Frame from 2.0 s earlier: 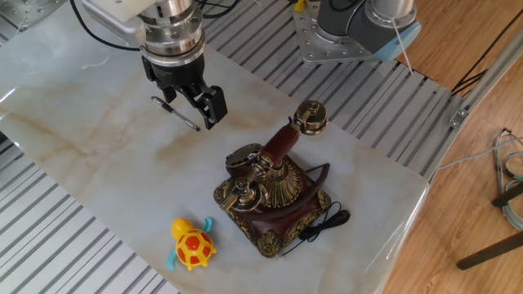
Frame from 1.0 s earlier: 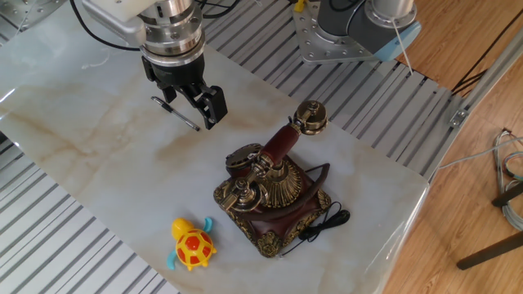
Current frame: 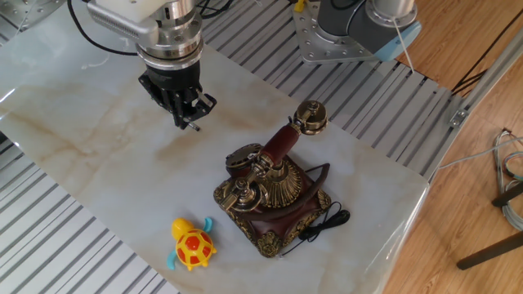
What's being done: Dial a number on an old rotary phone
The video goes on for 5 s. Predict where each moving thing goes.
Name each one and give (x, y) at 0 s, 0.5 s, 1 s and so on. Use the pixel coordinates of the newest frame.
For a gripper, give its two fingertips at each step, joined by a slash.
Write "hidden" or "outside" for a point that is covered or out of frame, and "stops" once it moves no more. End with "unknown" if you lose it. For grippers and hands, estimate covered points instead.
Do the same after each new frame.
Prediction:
gripper: (182, 124)/(182, 123) (181, 124)/(180, 124) (182, 122)/(181, 122) (186, 140)/(180, 138) (192, 125)/(174, 122) (198, 119)/(179, 117) (189, 108)/(164, 109) (188, 113)/(159, 117) (176, 110)/(150, 116) (176, 109)/(151, 116) (171, 110)/(147, 116)

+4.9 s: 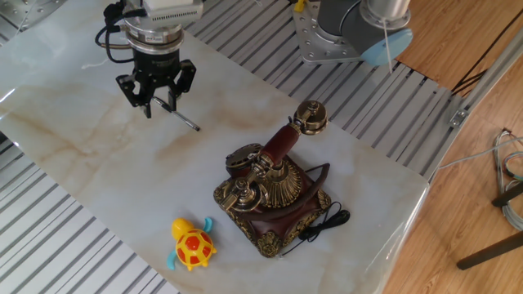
gripper: (171, 108)/(148, 115) (171, 113)/(148, 119) (178, 106)/(154, 111) (187, 89)/(162, 96) (192, 83)/(167, 91) (193, 80)/(169, 89) (189, 80)/(168, 88) (188, 77)/(164, 86) (177, 88)/(155, 96) (169, 102)/(148, 111) (178, 107)/(159, 116)

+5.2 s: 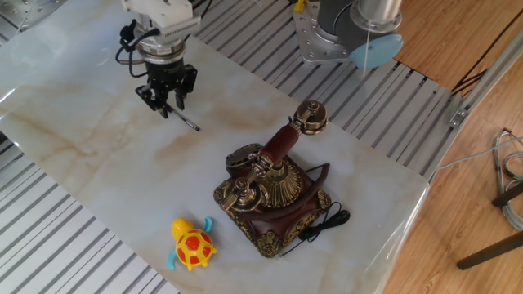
black and clear pen: (176, 114) (176, 114) (176, 114) (176, 114) (176, 114) (176, 113) (177, 112) (179, 107) (180, 104) (181, 108) (188, 115)
gripper: (180, 109)/(164, 117) (181, 111)/(166, 118) (180, 110)/(166, 117) (176, 109)/(163, 116) (176, 107)/(164, 114) (178, 109)/(166, 116) (178, 113)/(172, 116) (176, 107)/(176, 107) (178, 104)/(177, 104) (178, 106)/(177, 106) (189, 115)/(188, 115)

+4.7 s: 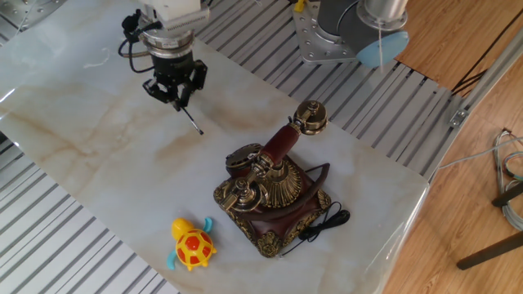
black and clear pen: (184, 110) (191, 118) (197, 118) (206, 117) (213, 117) (219, 128) (223, 132) (225, 133) (226, 134) (226, 136) (220, 136)
gripper: (180, 107)/(180, 107) (190, 116)/(189, 116) (191, 113)/(190, 114) (203, 111)/(203, 111) (208, 110)/(208, 111) (215, 122)/(215, 123) (217, 127)/(217, 127) (221, 126)/(221, 127) (222, 127)/(222, 128) (224, 130)/(223, 130) (216, 130)/(215, 130)

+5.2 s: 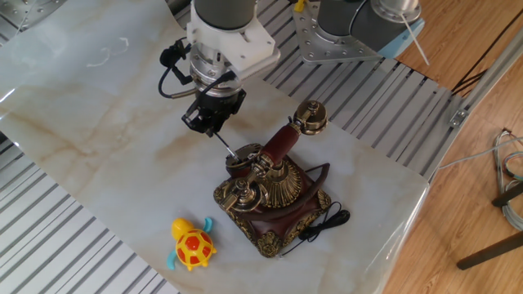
black and clear pen: (217, 136) (221, 136) (225, 135) (228, 134) (228, 133) (228, 133) (227, 133) (227, 133) (226, 132) (224, 135) (216, 139)
gripper: (213, 131)/(213, 131) (214, 127)/(213, 127) (220, 125)/(219, 126) (224, 129)/(224, 129) (224, 127)/(223, 127) (223, 127)/(222, 127) (222, 127)/(222, 127) (222, 126)/(222, 126) (223, 126)/(222, 127) (220, 129)/(220, 129) (211, 133)/(210, 133)

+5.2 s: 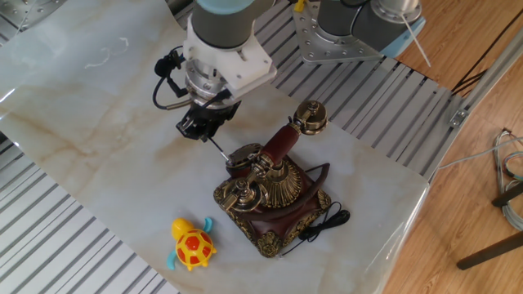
black and clear pen: (212, 140) (209, 143) (213, 139) (220, 134) (223, 132) (229, 131) (232, 131) (230, 132) (226, 133) (229, 130) (232, 128)
gripper: (207, 137)/(206, 137) (204, 140)/(203, 140) (210, 133)/(209, 134) (216, 128)/(216, 128) (219, 125)/(219, 126) (224, 124)/(224, 125) (230, 123)/(229, 124) (227, 126)/(226, 127) (223, 128)/(222, 128) (225, 122)/(224, 122) (234, 123)/(233, 123)

